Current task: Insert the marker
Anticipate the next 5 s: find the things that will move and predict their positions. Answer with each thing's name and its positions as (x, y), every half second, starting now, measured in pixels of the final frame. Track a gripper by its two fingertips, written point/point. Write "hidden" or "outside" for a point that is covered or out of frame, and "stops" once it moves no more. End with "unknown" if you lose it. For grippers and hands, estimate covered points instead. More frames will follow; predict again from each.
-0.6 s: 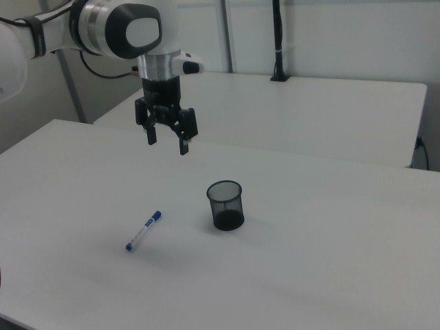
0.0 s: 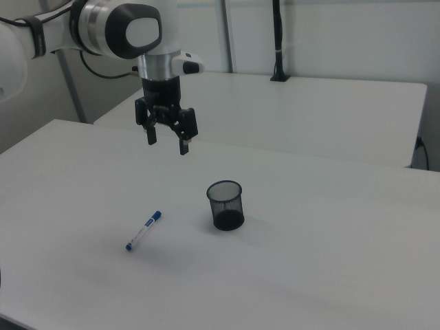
gripper: (184, 153)/(155, 144) (184, 153)/(155, 144) (184, 154)/(155, 145) (182, 160)/(153, 151) (175, 174)/(147, 167) (173, 185)/(149, 179) (172, 191)/(151, 186) (169, 199)/(151, 196) (166, 205)/(150, 203) (156, 211)/(140, 210) (154, 216)/(136, 215)

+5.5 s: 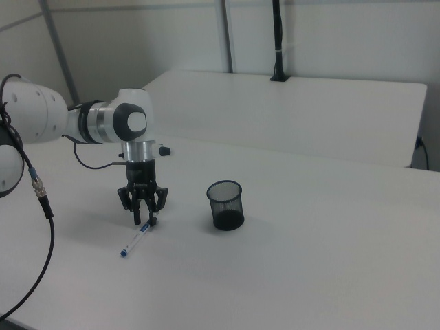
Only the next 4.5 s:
blue and white marker: (139, 237) (141, 236) (148, 225) (162, 202) (192, 177) (211, 166) (220, 170) (226, 175) (227, 184) (227, 194)
gripper: (153, 225)/(139, 225) (152, 226)/(145, 225) (151, 225)/(146, 225) (172, 192)/(167, 191) (202, 163)/(197, 162) (234, 146)/(229, 145) (243, 152)/(238, 151) (236, 159)/(231, 158) (243, 164)/(225, 159) (233, 169)/(207, 161)

